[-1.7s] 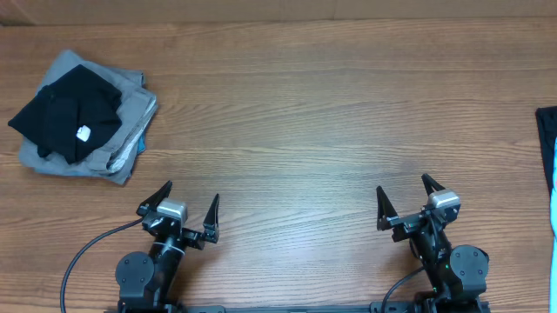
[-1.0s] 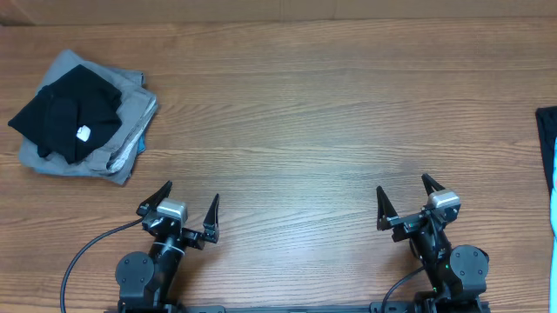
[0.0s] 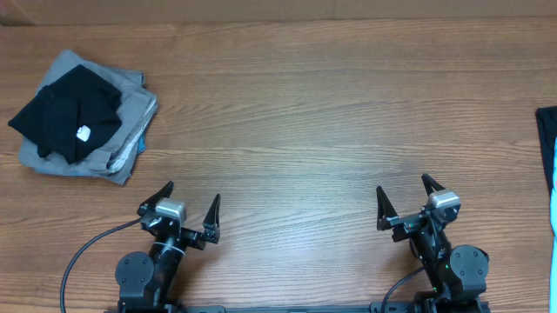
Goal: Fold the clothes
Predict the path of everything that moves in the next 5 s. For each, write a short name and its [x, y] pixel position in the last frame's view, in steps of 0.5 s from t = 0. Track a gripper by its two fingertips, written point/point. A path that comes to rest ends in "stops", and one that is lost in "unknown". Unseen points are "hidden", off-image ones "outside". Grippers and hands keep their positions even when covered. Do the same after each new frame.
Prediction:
robot's left gripper: [174, 183]/[217, 194] [178, 181]/[220, 195] [156, 162]/[205, 166] [169, 153]/[213, 144] [172, 150]/[216, 145] [172, 148]/[216, 144] [172, 149]/[216, 145] [172, 149]/[216, 144] [174, 148]/[217, 144] [175, 149]/[218, 144] [175, 153]/[218, 149]
robot's right gripper: [379, 188]/[422, 176] [372, 193]/[411, 176] [386, 155]/[427, 155] [416, 99]/[456, 120] outside outside outside [555, 130]/outside outside outside outside

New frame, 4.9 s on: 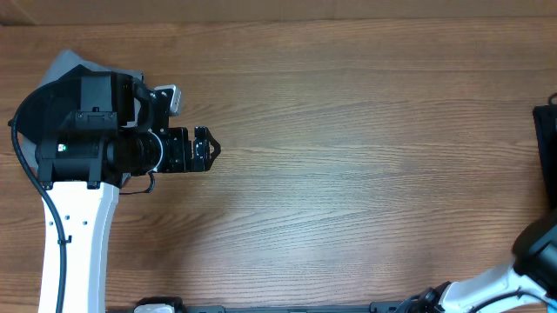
light blue t-shirt: [554, 222] [551, 212] [549, 206] [549, 211] [537, 200] [456, 184] [389, 171] [379, 170] stops
robot's left gripper: [175, 152]/[218, 147] [176, 155]/[219, 150] [176, 153]/[219, 149] [181, 152]/[223, 147] [192, 150]/[231, 146] [149, 118]/[201, 117] [125, 117]/[184, 116] [176, 118]/[216, 119] [264, 105]/[295, 112] [278, 94]/[299, 100] [289, 99]/[289, 99]
robot's right gripper: outside [490, 73]/[503, 81] [542, 122]/outside [555, 146]/outside [551, 85]/[551, 85] [368, 81]/[368, 81] [290, 129]/[307, 124] [338, 126]/[353, 127] [365, 128]/[382, 133] [391, 141]/[415, 146] [402, 144]/[431, 151]

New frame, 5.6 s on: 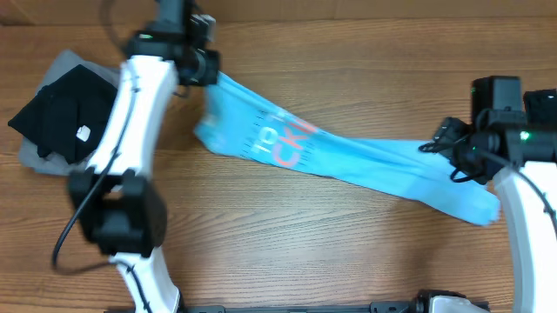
light blue t-shirt: [335, 154] [312, 146] [312, 146] [318, 146] [315, 129] [309, 125] [276, 140] [262, 145] [261, 145] [270, 150] [282, 154]
robot's left gripper: [205, 70]/[205, 70] [186, 74]/[187, 74] [186, 78]/[186, 78] [177, 74]/[178, 74] [143, 65]/[143, 65] [124, 67]/[125, 67] [133, 76]/[133, 76] [137, 78]/[137, 78] [136, 78]/[138, 78] [136, 78]/[140, 78] [125, 89]/[153, 89]
robot's right gripper: [438, 143]/[469, 163] [423, 145]/[445, 161] [423, 125]/[442, 138] [427, 141]/[427, 141] [493, 106]/[493, 106] [488, 121]/[488, 121] [458, 100]/[466, 108] [419, 162]/[428, 172] [380, 189]/[390, 198] [384, 201]/[385, 201] [457, 118]/[458, 118]

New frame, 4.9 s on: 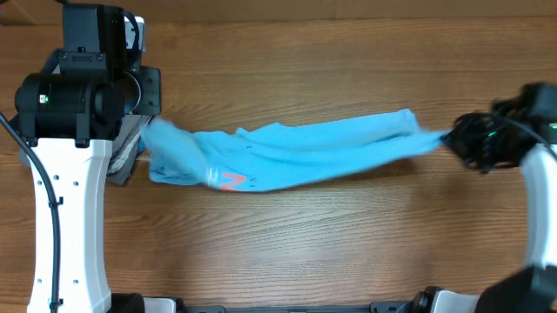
light blue t-shirt: [278, 154] [291, 154] [295, 154] [296, 154] [297, 155] [312, 157] [317, 161] [315, 162] [315, 161] [315, 161] [309, 154]
robot's left gripper: [130, 88]/[148, 88] [152, 94]/[185, 96] [235, 111]/[253, 113] [268, 135]/[281, 142] [258, 162]/[258, 162] [278, 183]/[280, 183] [267, 177]/[284, 184] [263, 171]/[265, 172] [263, 159]/[280, 167] [263, 182]/[263, 182] [254, 122]/[254, 122]
robot's right gripper: [443, 138]/[443, 138] [460, 118]/[460, 118] [463, 133]/[464, 133] [465, 133]/[466, 134] [470, 135]/[470, 135] [477, 133]/[478, 134] stops

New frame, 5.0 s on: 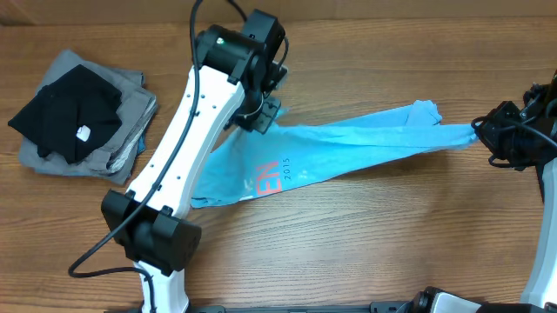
light blue t-shirt: [309, 154] [319, 158] [317, 159] [317, 160] [317, 160] [307, 156] [305, 158] [306, 162] [310, 164] stops
robot's left gripper: [253, 125]/[254, 125] [265, 204]/[276, 209] [254, 141]/[275, 150] [263, 149]/[279, 161] [266, 167]/[266, 167] [234, 116]/[234, 116] [153, 73]/[153, 73] [173, 112]/[173, 112] [184, 155]/[184, 155] [187, 155]/[188, 155] [189, 153]/[189, 153]
robot's right gripper: [479, 132]/[480, 133] [480, 131]/[481, 132] [480, 131]/[481, 132] [479, 132]/[481, 133] [479, 132]/[481, 133] [484, 127]/[485, 128] [488, 125]/[490, 127] [467, 146]/[469, 147] [431, 171]/[438, 179] [399, 171]/[411, 182] [403, 181]/[405, 182]

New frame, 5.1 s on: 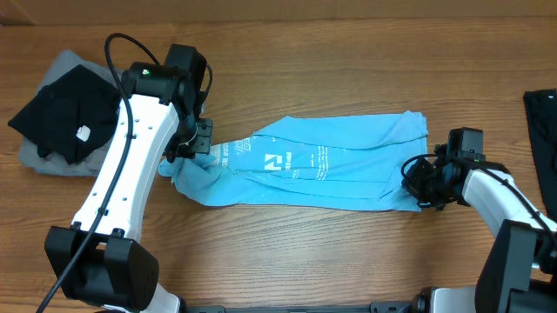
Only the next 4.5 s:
robot's left gripper: [189, 154]/[189, 154] [189, 153]/[189, 153] [189, 151]/[190, 151] [189, 149]/[191, 149] [190, 149]/[190, 149] [177, 158]/[180, 158] [193, 165]/[216, 166] [225, 170]/[244, 174] [225, 168]/[225, 168] [214, 155]/[214, 155]
robot's right gripper: [406, 187]/[406, 187] [426, 198]/[430, 201] [422, 171]/[430, 179] [404, 185]/[410, 190] [410, 189]/[410, 189] [436, 175]/[436, 175] [437, 175]/[438, 175] [437, 175]/[438, 175] [437, 175]/[438, 175] [431, 175]/[438, 183]

